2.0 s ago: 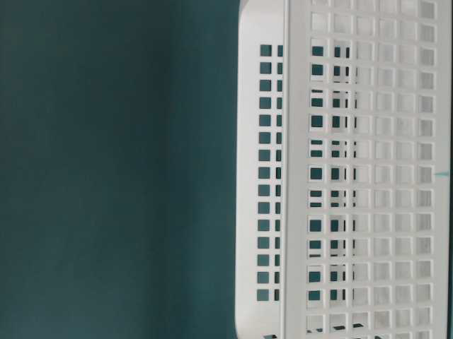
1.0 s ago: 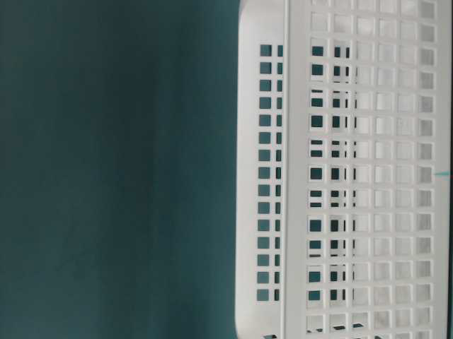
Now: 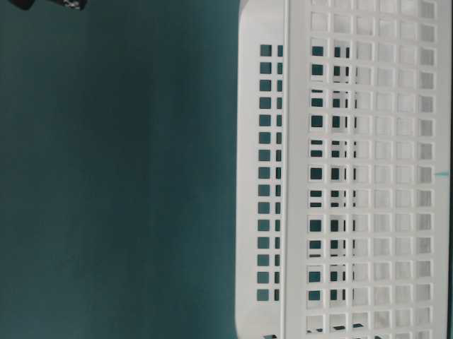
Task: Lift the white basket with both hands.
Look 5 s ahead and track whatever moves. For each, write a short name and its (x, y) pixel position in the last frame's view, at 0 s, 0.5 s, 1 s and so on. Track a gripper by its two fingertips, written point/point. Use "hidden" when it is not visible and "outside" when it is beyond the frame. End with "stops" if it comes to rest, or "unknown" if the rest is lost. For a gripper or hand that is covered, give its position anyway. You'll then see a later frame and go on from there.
white plastic basket: (347, 173) (347, 173) (347, 173) (347, 173) (347, 173) (340, 172) (310, 170) (280, 167) (208, 164) (51, 153) (0, 145)
right gripper: outside outside (239, 13)/(239, 17) (266, 23)/(266, 28) (300, 35)/(300, 41) (320, 41)/(320, 47) (291, 27)/(291, 32) (263, 12)/(263, 17) (241, 1)/(241, 6) outside outside
left gripper: outside outside outside outside outside (316, 314)/(316, 317) (286, 319)/(286, 322) (256, 323)/(256, 326) (189, 326)/(189, 329) (86, 323)/(86, 326) outside

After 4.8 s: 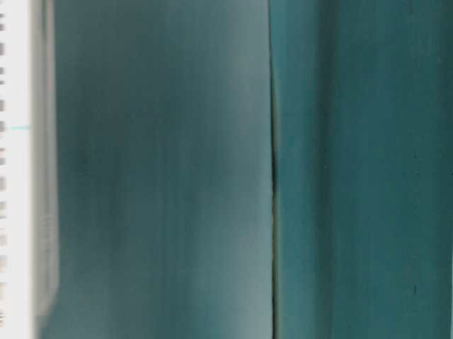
white plastic basket: (0, 145) hidden hidden hidden hidden (4, 165) (129, 165) (258, 170) (300, 173) (341, 175) (341, 175)
right gripper: outside outside outside outside outside outside outside (249, 0)/(249, 1) (298, 0)/(298, 2) (347, 0)/(347, 2) (354, 1)/(354, 4)
left gripper: outside outside outside outside outside outside (114, 330)/(114, 333) (257, 334)/(257, 337) (300, 336)/(300, 338) (343, 338)/(343, 338) (341, 336)/(341, 338)

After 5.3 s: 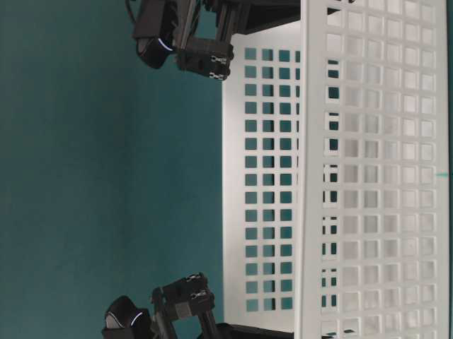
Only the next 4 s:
white plastic basket: (341, 174) (342, 174) (345, 174) (345, 173) (332, 177) (340, 184) stops
right gripper: (354, 1)/(354, 4) (354, 1)/(354, 4) (342, 34)/(341, 38) (328, 41)/(328, 44) (234, 31)/(234, 35) (59, 14)/(57, 19) outside outside outside
left gripper: (338, 334)/(338, 338) (337, 333)/(337, 336) (326, 310)/(326, 314) (306, 290)/(306, 294) (214, 316)/(214, 321) outside outside outside outside

